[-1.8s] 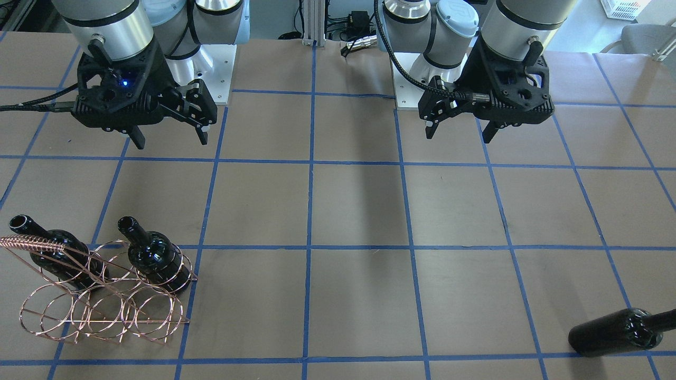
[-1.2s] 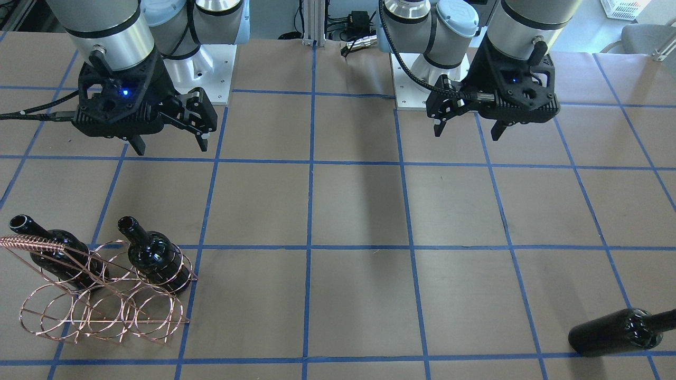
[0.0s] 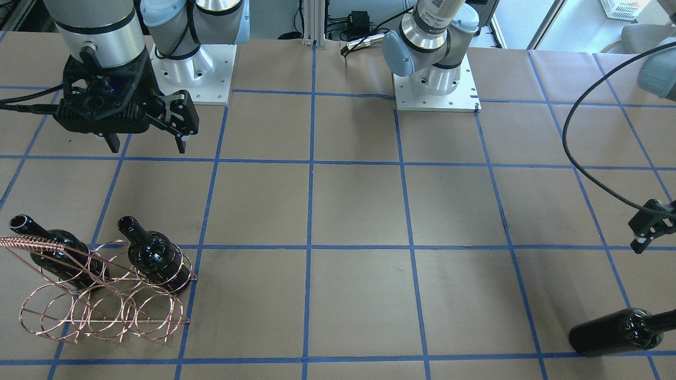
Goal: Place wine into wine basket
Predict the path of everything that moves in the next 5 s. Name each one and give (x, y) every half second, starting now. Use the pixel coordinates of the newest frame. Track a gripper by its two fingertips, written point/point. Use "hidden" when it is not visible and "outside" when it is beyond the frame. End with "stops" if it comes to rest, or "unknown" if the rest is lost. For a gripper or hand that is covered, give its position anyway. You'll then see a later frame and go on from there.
dark wine bottle: (623, 331) (623, 331) (623, 331) (623, 331) (623, 331) (623, 331) (624, 329) (586, 315) (494, 280) (415, 249) (396, 239)
robot's left gripper: outside/(635, 248) outside/(646, 283) outside/(643, 299) outside/(655, 312) outside/(658, 316) outside/(660, 318) outside/(663, 318) (667, 312)/(647, 310) (540, 270)/(521, 271) (440, 219)/(422, 223) (393, 205)/(378, 210)
robot's right gripper: (183, 151)/(123, 151) (184, 155)/(123, 155) (187, 153)/(127, 153) (187, 156)/(127, 157) (190, 157)/(132, 158) (191, 157)/(133, 158) (191, 158)/(132, 159) (191, 161)/(132, 162) (189, 161)/(131, 163) (190, 157)/(132, 158) (193, 156)/(136, 158)

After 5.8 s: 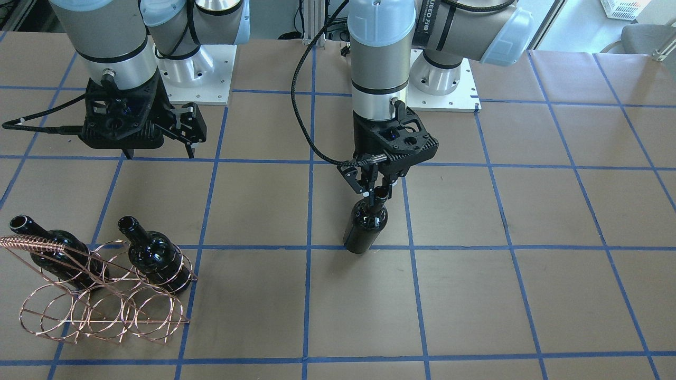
robot's left gripper: (385, 195)/(371, 201) (385, 199)/(370, 205) (389, 196)/(364, 206) (406, 187)/(366, 201) (484, 168)/(435, 176) (548, 141)/(498, 141) (542, 139)/(492, 136) (537, 135)/(487, 130) (535, 134)/(483, 125) (527, 143)/(477, 133) (538, 142)/(487, 135)
robot's right gripper: (192, 156)/(136, 157) (191, 157)/(135, 158) (186, 157)/(130, 157) (187, 155)/(130, 155) (188, 157)/(130, 158) (249, 160)/(194, 160) (325, 174)/(273, 174) (364, 170)/(313, 171) (385, 183)/(336, 184) (399, 184)/(351, 184) (397, 192)/(355, 193)

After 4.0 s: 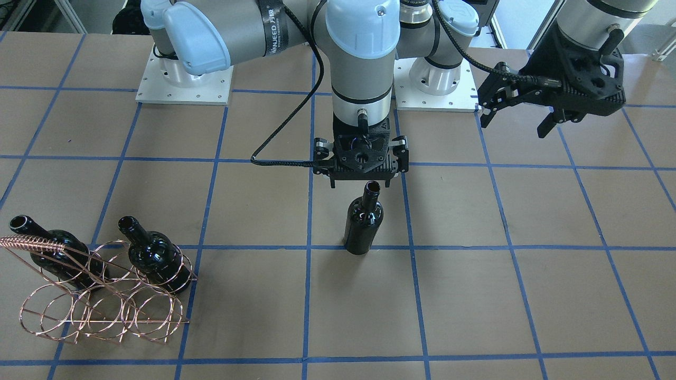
dark wine bottle: (363, 221) (363, 221) (363, 221) (363, 221) (363, 221) (363, 221) (364, 221) (364, 220) (364, 218) (340, 219) (317, 220)
robot's left gripper: (535, 134)/(483, 125) (527, 143)/(477, 133) (538, 142)/(487, 135) (536, 144)/(486, 137) (534, 144)/(484, 137) stops
robot's right gripper: (385, 183)/(336, 184) (399, 184)/(351, 184) (397, 192)/(355, 193) (390, 194)/(355, 194) (388, 196)/(357, 196) (389, 199)/(359, 199) (382, 199)/(366, 200) (379, 198)/(363, 199) (375, 197)/(359, 197) (373, 197)/(358, 198) (341, 197)/(324, 199)

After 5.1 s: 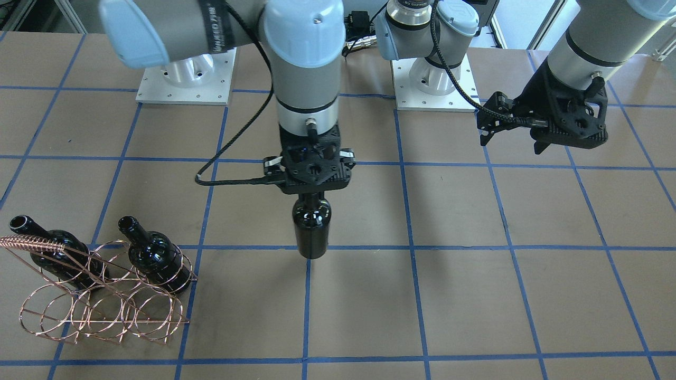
dark wine bottle: (312, 221) (212, 190) (151, 187) (113, 201) (76, 216) (69, 231) (79, 241) (84, 244) (89, 247) (93, 249) (96, 250)
robot's right gripper: (324, 196)/(307, 198) (220, 171)/(200, 174) (135, 133)/(112, 135) (63, 135)/(37, 139) (52, 172)/(25, 176) (56, 200)/(30, 206) (65, 211)/(41, 218) (71, 217)/(47, 224) (74, 220)/(51, 228) (80, 226)/(57, 233) (85, 227)/(64, 235)

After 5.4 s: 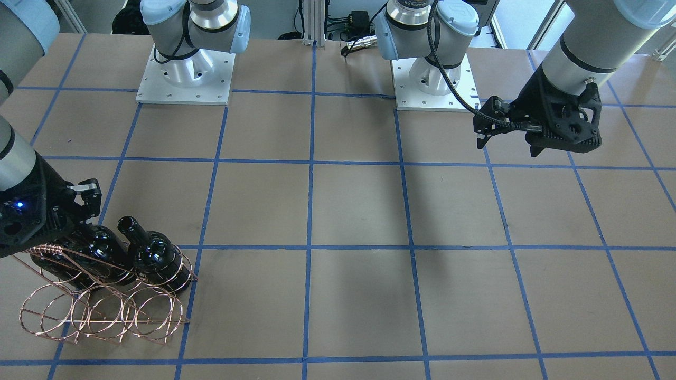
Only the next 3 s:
robot's right gripper: (90, 230)/(69, 238) (93, 231)/(73, 239) (97, 230)/(76, 237) (98, 221)/(64, 232) (94, 175)/(44, 184) (137, 140)/(75, 135) (184, 142)/(125, 137)

